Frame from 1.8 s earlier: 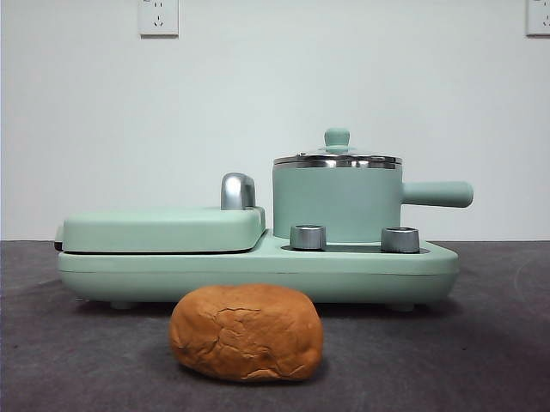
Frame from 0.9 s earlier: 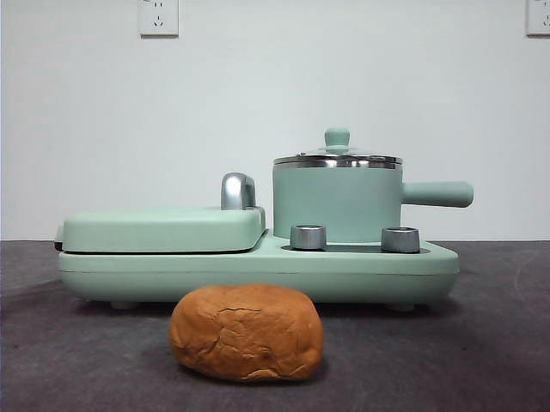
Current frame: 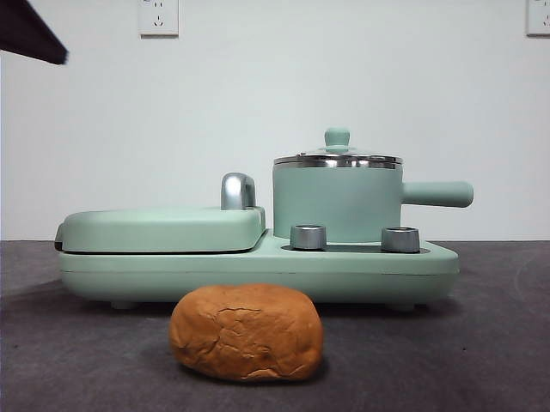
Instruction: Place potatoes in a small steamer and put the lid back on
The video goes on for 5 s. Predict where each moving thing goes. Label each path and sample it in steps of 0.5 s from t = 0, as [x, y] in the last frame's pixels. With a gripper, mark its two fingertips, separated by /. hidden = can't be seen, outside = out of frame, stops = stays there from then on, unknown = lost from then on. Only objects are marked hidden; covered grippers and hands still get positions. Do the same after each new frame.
glass lid with green knob: [338, 151] [338, 151] [338, 151] [338, 151] [338, 151] [338, 151] [338, 151] [338, 150] [339, 150] [332, 108] [302, 83]
left gripper: [63, 61]/[67, 56] [108, 55]/[113, 50] [136, 49]/[152, 44] [182, 62]/[211, 58] [249, 84]/[279, 79] [303, 103]/[333, 99] [320, 128]/[351, 126] [338, 144]/[352, 141] [343, 144]/[351, 141] [334, 97]/[343, 92] [301, 67]/[312, 62]
right gripper: outside [546, 71]/[548, 77] [545, 71]/[548, 77] [541, 64]/[547, 72] [537, 59]/[544, 69] [535, 58]/[543, 68] [535, 58]/[543, 69] [535, 58]/[543, 69] [535, 58]/[543, 69] [535, 58]/[543, 68] [522, 84]/[542, 93]

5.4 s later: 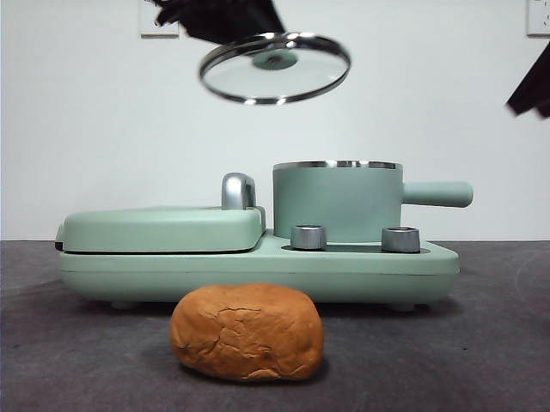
glass lid with green knob: [275, 67] [175, 72] [113, 41] [95, 39] [95, 39] [91, 42] [88, 47] [86, 52] stops
brown potato: [246, 332] [246, 332] [246, 332] [245, 333] [255, 305] [328, 167] [334, 110] [327, 129] hidden hidden hidden
left gripper: [273, 47]/[285, 41] [177, 51]/[193, 45] [118, 16]/[135, 10] [102, 14]/[119, 8] [102, 14]/[119, 8] [98, 17]/[115, 12] [95, 23]/[112, 19] [92, 28]/[110, 25] stops
right gripper: [510, 108]/[541, 115] [412, 136]/[436, 145] [305, 215]/[338, 212] [252, 307]/[297, 294] [260, 316]/[313, 302] [332, 152]/[391, 151] [333, 96]/[378, 100] [324, 120]/[359, 120] [324, 154]/[357, 154] [341, 149]/[378, 151] [429, 7]/[479, 17]

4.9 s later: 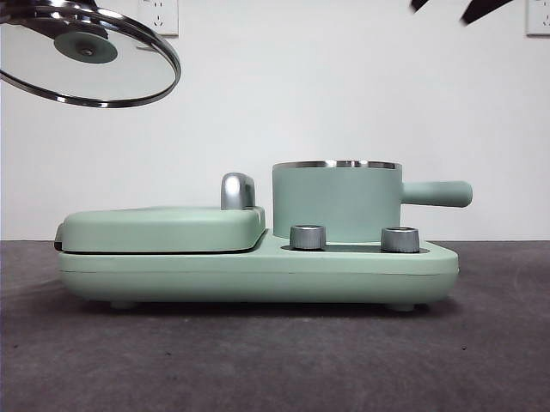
glass lid with green knob: [82, 55] [92, 50] [175, 64] [278, 93] [323, 121] [335, 140] [338, 149] stops
left gripper: [89, 33]/[107, 29] [99, 27]/[116, 22] [182, 41]/[197, 37] [280, 73]/[292, 68] [327, 107]/[337, 102] [339, 131]/[348, 127] [342, 144]/[351, 140] [335, 143]/[354, 140] [301, 127]/[338, 123] [245, 116]/[285, 103] [162, 121]/[205, 104]
right gripper: [413, 9]/[464, 21] [490, 0]/[538, 2] [500, 13]/[548, 25] [502, 17]/[548, 31] [502, 17]/[548, 31] [502, 18]/[548, 31] [502, 18]/[548, 32] [503, 20]/[548, 34] [504, 22]/[548, 37] [504, 22]/[548, 38] [489, 32]/[538, 53]

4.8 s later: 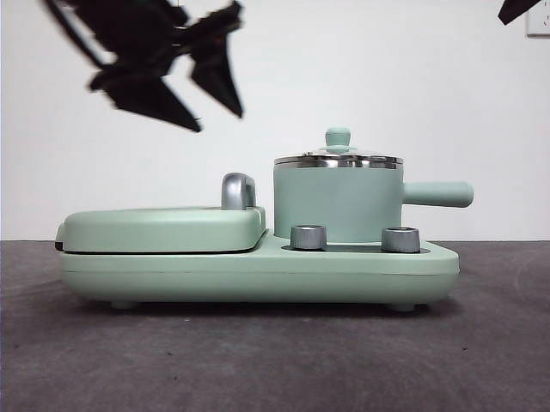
left gripper: [199, 130]/[242, 116] [99, 105]/[144, 84] [53, 80]/[77, 66] [25, 66]/[33, 57] [12, 59]/[19, 51] outside outside outside outside outside outside
right gripper: [502, 21]/[548, 39] [467, 52]/[518, 78] [467, 79]/[496, 95] [469, 95]/[480, 103] [467, 93]/[478, 100] [461, 88]/[473, 95] [461, 85]/[472, 94] [461, 85]/[472, 94] [532, 74]/[540, 82] outside outside

